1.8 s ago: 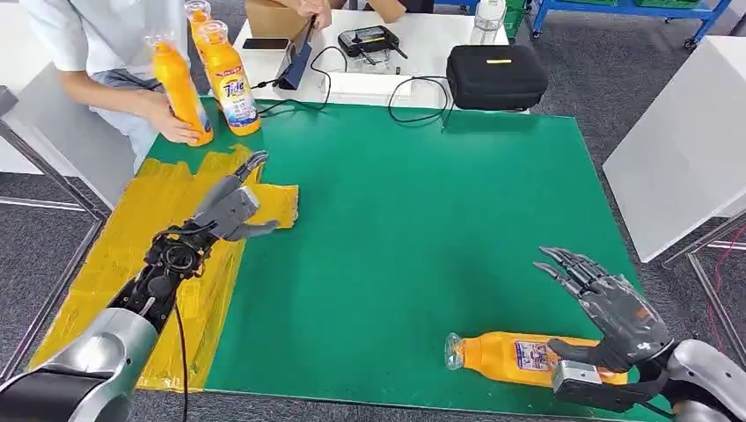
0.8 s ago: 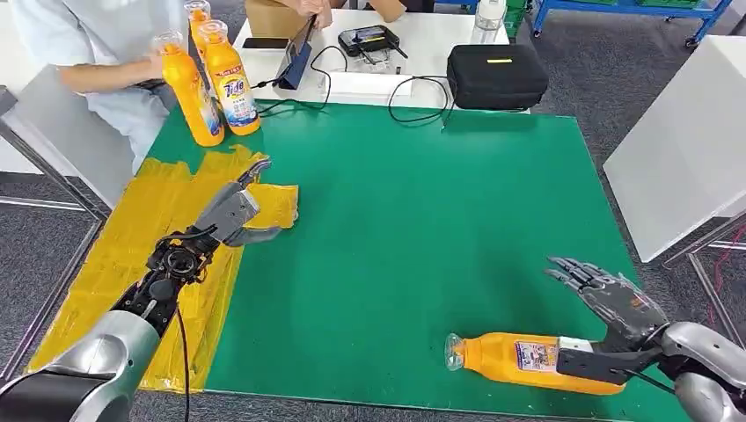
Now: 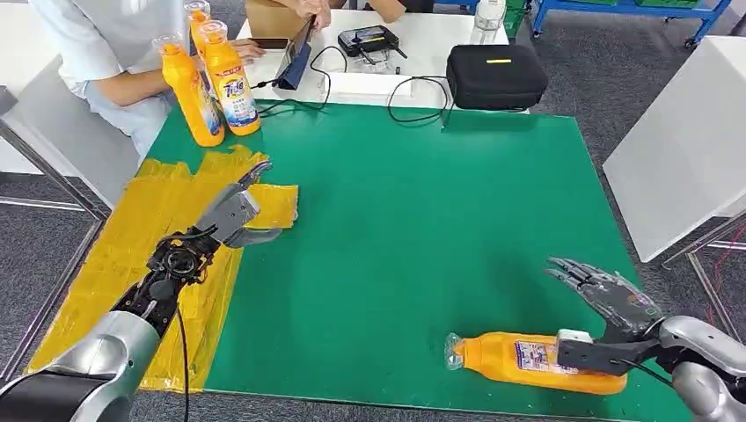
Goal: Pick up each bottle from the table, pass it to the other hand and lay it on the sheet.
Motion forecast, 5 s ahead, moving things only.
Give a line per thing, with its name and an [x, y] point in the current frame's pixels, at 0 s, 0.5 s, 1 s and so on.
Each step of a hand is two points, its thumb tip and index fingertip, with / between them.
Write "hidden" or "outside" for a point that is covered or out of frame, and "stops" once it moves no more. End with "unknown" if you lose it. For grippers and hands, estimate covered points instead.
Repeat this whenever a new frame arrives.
orange detergent bottle: [537, 360] [537, 360] [537, 360] [537, 360] [537, 360] [537, 360] [537, 360] [537, 360] [537, 360] [532, 358] [523, 353]
left robot hand: [282, 231]/[272, 164] [284, 233]/[273, 167] [284, 234]/[274, 169] [284, 234]/[273, 169] [284, 233]/[272, 170] [280, 237]/[266, 175] stops
right robot hand: [559, 347]/[547, 270] [544, 368]/[513, 293] [514, 372]/[481, 296] [513, 373]/[480, 297] [511, 374]/[479, 299] [526, 370]/[497, 293] [529, 368]/[502, 293] [530, 375]/[497, 304] [545, 381]/[507, 322] [544, 380]/[512, 323] [533, 374]/[512, 313]
human hand on the left: [242, 44]/[263, 50] [248, 62]/[269, 63] [253, 66]/[275, 69] [250, 66]/[272, 68] [248, 66]/[268, 68] stops

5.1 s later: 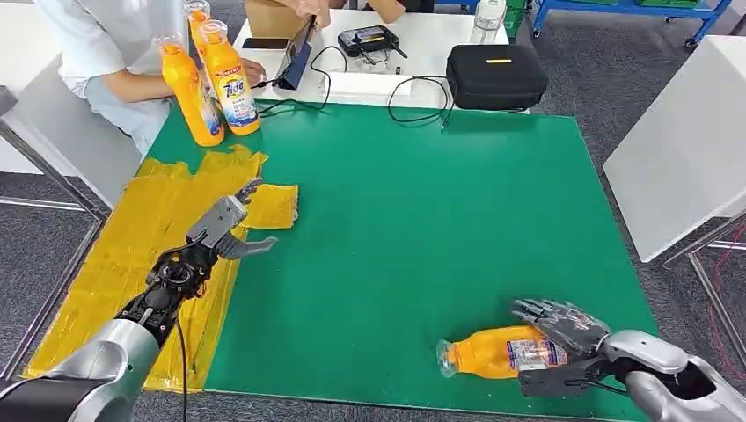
orange detergent bottle: [521, 352] [491, 326] [463, 303] [445, 296] [421, 242] [431, 191] [425, 182] [366, 196] [329, 216] [314, 224] [312, 222]
left robot hand: [277, 240]/[262, 180] [277, 241]/[262, 181] [277, 243]/[262, 183] [277, 246]/[262, 187] [280, 253]/[267, 195] [296, 246]/[283, 184] [309, 233]/[300, 167] [318, 232]/[310, 164] [326, 239]/[317, 169] [326, 241]/[329, 170] [325, 237]/[333, 181]
right robot hand: [530, 373]/[512, 311] [503, 350]/[485, 293] [477, 331]/[461, 278] [459, 328]/[445, 273] [428, 283]/[441, 224] [422, 238]/[458, 181] [407, 223]/[450, 168] [361, 244]/[392, 183] [335, 267]/[355, 203] [321, 271]/[339, 209] [319, 270]/[337, 206]

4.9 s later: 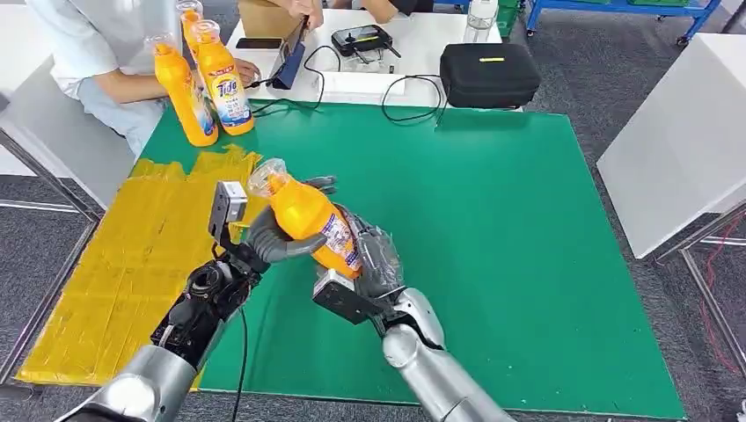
orange detergent bottle: [312, 223] [312, 222] [312, 222] [308, 216] [262, 193] [241, 192] [202, 217] [186, 234] [187, 237] stops
left robot hand: [325, 238]/[335, 180] [325, 234]/[326, 189] [325, 234]/[326, 189] [318, 218]/[311, 176] [287, 205]/[261, 163] [260, 212]/[250, 163] [228, 236]/[235, 195] [216, 253]/[225, 214] [218, 256]/[228, 212] [221, 258]/[234, 206] [226, 258]/[241, 213]
right robot hand: [319, 270]/[337, 206] [318, 269]/[336, 205] [318, 269]/[336, 205] [318, 273]/[349, 190] [359, 265]/[419, 175] [388, 260]/[460, 170] [419, 260]/[499, 170] [430, 259]/[513, 171] [428, 258]/[508, 171] [423, 256]/[501, 170] [424, 255]/[501, 169]
human hand on the left: [241, 68]/[260, 72] [241, 68]/[260, 72] [241, 68]/[260, 72] [242, 68]/[261, 72] [242, 68]/[261, 72] [242, 68]/[261, 72] [242, 68]/[261, 72] [242, 68]/[261, 72] [210, 66]/[224, 73] [169, 63]/[177, 75] [132, 41]/[157, 31]

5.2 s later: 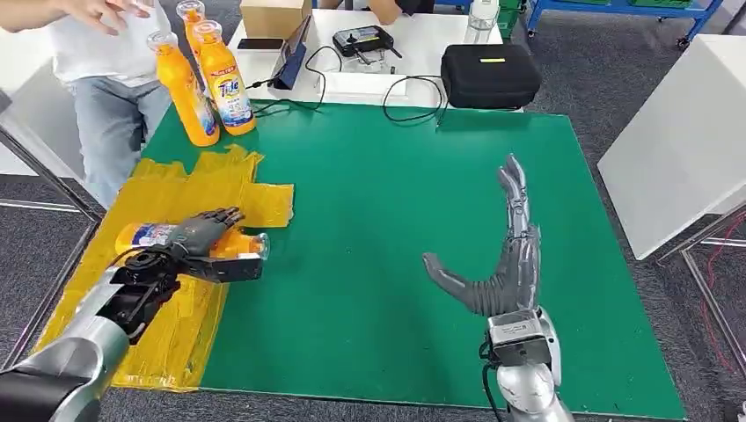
orange detergent bottle: [189, 242] [190, 237] [191, 234] [192, 231] [182, 181] [169, 114] [173, 109] [173, 109] [177, 109] [183, 108] [181, 103]
orange detergent bottle: [185, 94] [183, 94] hidden hidden hidden [346, 103] [403, 190] [457, 266] [479, 296] stops
left robot hand: [227, 258]/[244, 216] [224, 246]/[240, 203] [221, 237]/[237, 193] [219, 228]/[234, 183] [244, 219]/[244, 157] [279, 212]/[258, 126] [281, 214]/[255, 128] [284, 240]/[263, 169] [285, 252]/[268, 187] stops
right robot hand: [424, 254]/[501, 169] [428, 252]/[504, 169] [432, 248]/[507, 170] [436, 245]/[510, 170] [426, 239]/[502, 160] [410, 234]/[488, 148] [409, 241]/[486, 158] [431, 262]/[501, 192] [443, 270]/[506, 206] [449, 269]/[504, 209] [468, 269]/[501, 207]
human hand on the left: [117, 33]/[149, 14] [149, 49]/[167, 41] [154, 103]/[165, 108] [159, 158]/[164, 176] [160, 153]/[174, 179] [159, 118]/[188, 147] [160, 119]/[187, 147] [160, 120]/[187, 148] [164, 121]/[190, 148] [170, 122]/[195, 148] [168, 116]/[185, 147]
human hand on the right: outside [164, 47]/[177, 50] outside outside outside [301, 94]/[335, 95] [345, 194]/[398, 175] [381, 275]/[449, 245] outside outside outside

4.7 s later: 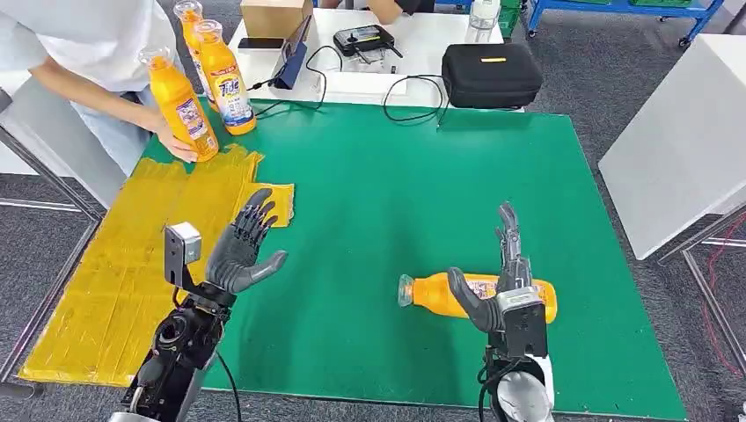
orange detergent bottle: [183, 108] [180, 100] [178, 94] stops
left robot hand: [286, 253]/[270, 189] [286, 253]/[270, 189] [286, 253]/[270, 189] [282, 250]/[270, 189] [266, 241]/[270, 189] [240, 227]/[270, 189] [224, 220]/[270, 189] stops
right robot hand: [451, 268]/[502, 207] [479, 270]/[500, 207] [498, 270]/[499, 206] stops
human hand on the left: [170, 122]/[195, 149] [167, 112]/[179, 145] [157, 126]/[155, 154] [153, 140]/[147, 160] [157, 137]/[152, 155] [157, 138]/[151, 155] [155, 140]/[149, 157] [154, 140]/[147, 159] outside outside outside
human hand on the right: outside outside outside [180, 57]/[192, 67] outside outside [267, 22]/[277, 30] [272, 19]/[287, 27] [270, 17]/[288, 28] [272, 16]/[290, 27] [275, 13]/[292, 24]

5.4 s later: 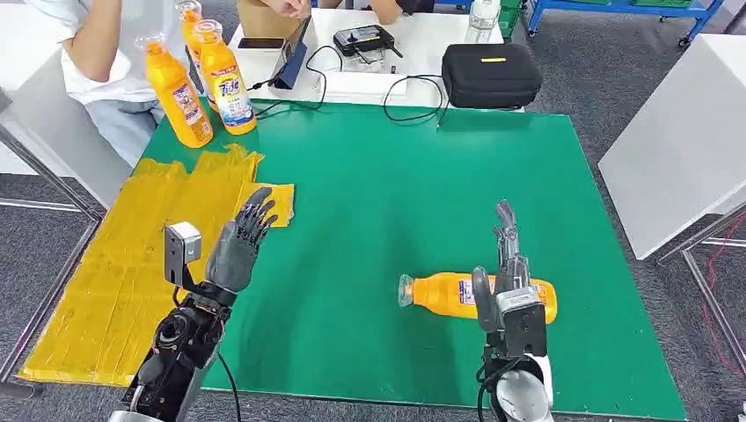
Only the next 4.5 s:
left robot hand: [231, 223]/[270, 189] [267, 239]/[270, 189] [271, 234]/[280, 210] [263, 213]/[275, 207] [256, 200]/[269, 199] [275, 212]/[257, 176] [290, 227]/[246, 163] [294, 235]/[244, 167] stops
right robot hand: [478, 268]/[499, 206] [442, 270]/[499, 206] [455, 259]/[476, 225] [447, 246]/[446, 234] [433, 243]/[427, 236] [418, 275]/[434, 225] [438, 307]/[458, 231] [477, 322]/[481, 250] [483, 315]/[488, 252] [487, 311]/[493, 253]
human hand on the left: outside [200, 29]/[221, 12] [244, 58]/[263, 42] [261, 69]/[280, 55] [258, 67]/[271, 57] [256, 67]/[265, 60] stops

